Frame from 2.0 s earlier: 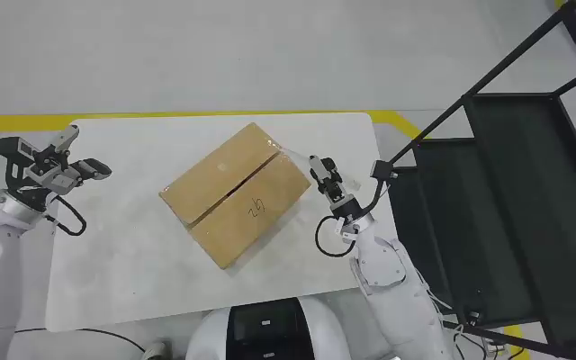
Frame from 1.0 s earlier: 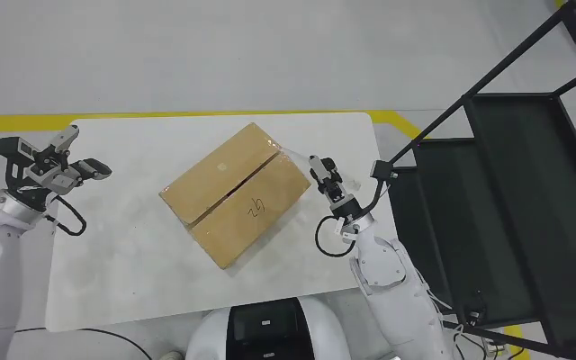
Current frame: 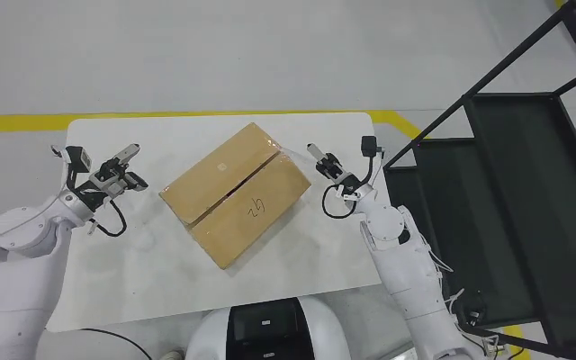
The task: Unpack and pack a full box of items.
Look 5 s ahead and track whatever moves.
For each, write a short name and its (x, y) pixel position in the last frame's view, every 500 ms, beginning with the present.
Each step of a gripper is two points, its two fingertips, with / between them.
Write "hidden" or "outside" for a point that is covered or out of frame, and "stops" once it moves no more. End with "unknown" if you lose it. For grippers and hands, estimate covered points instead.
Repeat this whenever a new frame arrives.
cardboard box: (235, 195) (230, 201) (219, 208) (219, 208) (218, 209) (218, 211) (218, 211) (218, 211) (219, 210) (220, 208) (223, 203)
robot's left gripper: (145, 176)/(135, 145) (148, 161)/(136, 125) (128, 145)/(106, 105) (126, 180)/(116, 142) (149, 161)/(136, 119) (128, 176)/(115, 137) (142, 180)/(137, 143) (144, 169)/(140, 131) (143, 197)/(143, 165) (154, 190)/(149, 159) (166, 168)/(156, 134)
robot's right gripper: (309, 145)/(321, 160) (294, 176)/(308, 184) (279, 198)/(295, 201) (279, 193)/(295, 196) (277, 206)/(293, 206) (282, 204)/(296, 204) (281, 204)/(295, 204) (282, 201)/(297, 202) (279, 202)/(295, 204) (277, 204)/(294, 206) (272, 212)/(288, 214)

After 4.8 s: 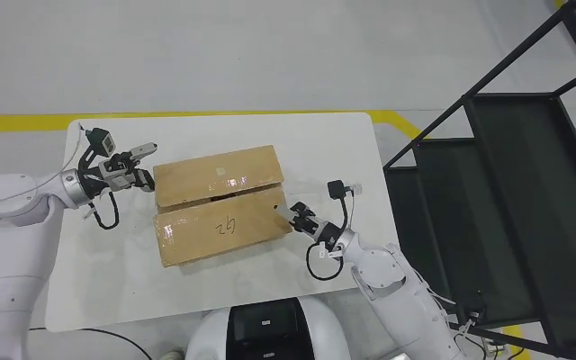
robot's left gripper: (161, 177)/(153, 145) (160, 160)/(145, 122) (135, 180)/(104, 145) (135, 180)/(105, 145) (139, 179)/(111, 145) (139, 181)/(112, 147) (142, 182)/(115, 148) (154, 197)/(135, 162) (171, 187)/(151, 152) (175, 158)/(141, 117) (187, 120)/(156, 67)
robot's right gripper: (275, 208)/(291, 210) (285, 201)/(299, 205) (275, 220)/(285, 209) (275, 220)/(287, 208) (280, 208)/(294, 198) (269, 224)/(276, 211) (273, 302)/(268, 272) (252, 304)/(262, 275) (252, 316)/(263, 281) (256, 311)/(267, 278) (258, 308)/(268, 277)

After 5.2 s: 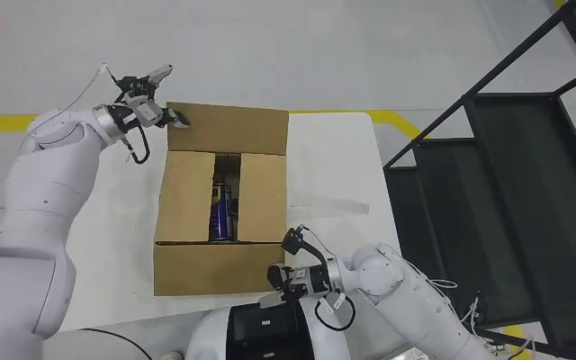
robot's left gripper: (192, 117)/(167, 65) (184, 133)/(182, 87) (176, 137)/(181, 93) (152, 128)/(140, 90) (148, 162)/(127, 144) (150, 165)/(131, 148) (149, 171)/(146, 164) (125, 141)/(71, 125) (131, 151)/(73, 128) (141, 167)/(115, 139) (145, 173)/(148, 151)
robot's right gripper: (260, 307)/(270, 276) (261, 307)/(271, 277) (257, 299)/(269, 274) (240, 268)/(245, 252) (201, 223)/(227, 227) (201, 224)/(227, 227) (186, 212)/(225, 221) (125, 248)/(167, 236) (88, 265)/(138, 245) (105, 256)/(149, 235) (182, 248)/(209, 226)

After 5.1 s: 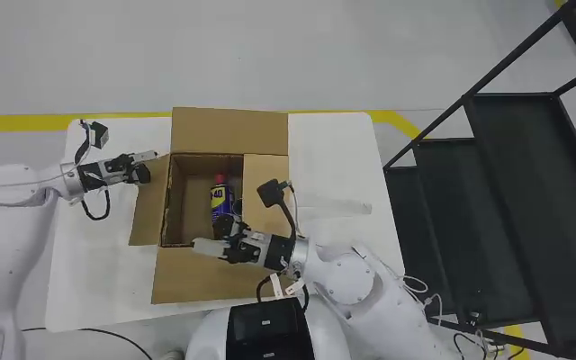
robot's left gripper: (148, 174)/(154, 153) (161, 175)/(167, 158) (180, 157)/(181, 155) (230, 171)/(243, 167) (231, 171)/(245, 166) (251, 173)/(270, 169) (270, 171)/(268, 170) (291, 179)/(286, 180) (240, 168)/(220, 174) (165, 153)/(125, 162) (112, 140)/(75, 138)
robot's right gripper: (193, 247)/(217, 226) (205, 246)/(226, 229) (228, 240)/(243, 225) (264, 232)/(273, 226) (266, 228)/(273, 225) (264, 234)/(273, 229) (245, 256)/(258, 243) (263, 235)/(282, 230) (290, 209)/(309, 222) (272, 209)/(297, 211) (214, 215)/(260, 205)

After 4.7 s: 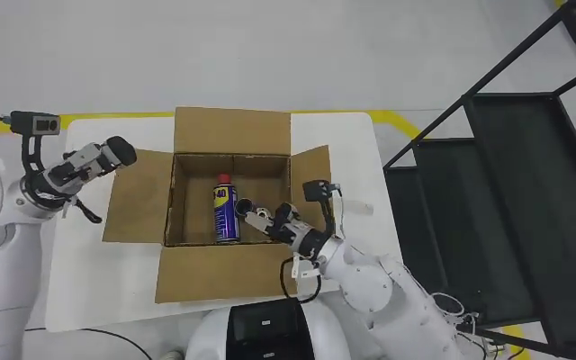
robot's left gripper: (135, 144)/(95, 149) (112, 140)/(75, 137) stops
robot's right gripper: (246, 217)/(279, 211) (207, 213)/(257, 203) (207, 213)/(257, 203) (214, 213)/(265, 202) (220, 209)/(270, 202) (226, 207)/(272, 203) (237, 204)/(271, 202) (229, 209)/(275, 205) (240, 208)/(263, 206) (231, 203)/(252, 202) (226, 194)/(252, 190)

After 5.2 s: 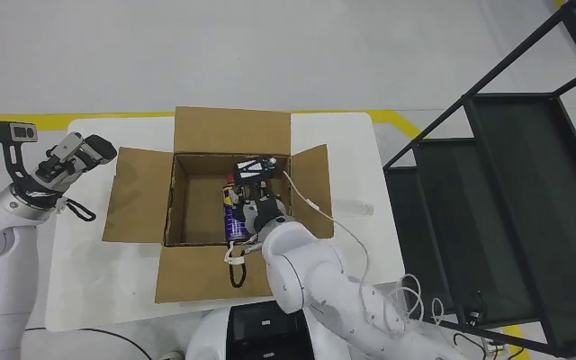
blue WD-40 spray can: (235, 209) (247, 208) (248, 208) (244, 208) (240, 208) stops
dark flanged metal sleeve: (252, 199) (279, 187) (287, 186) (291, 185) (316, 176) (367, 167) (374, 173) (370, 177) (368, 179) (367, 179) hidden
robot's right gripper: (230, 192)/(256, 186) (256, 188)/(278, 180) (278, 187)/(299, 179) (278, 187)/(299, 179) (329, 158)/(347, 155) (376, 155)/(393, 159) (369, 165)/(386, 169) (365, 171)/(382, 174) (358, 174)/(375, 178) (350, 168)/(386, 179) (351, 136)/(398, 144)

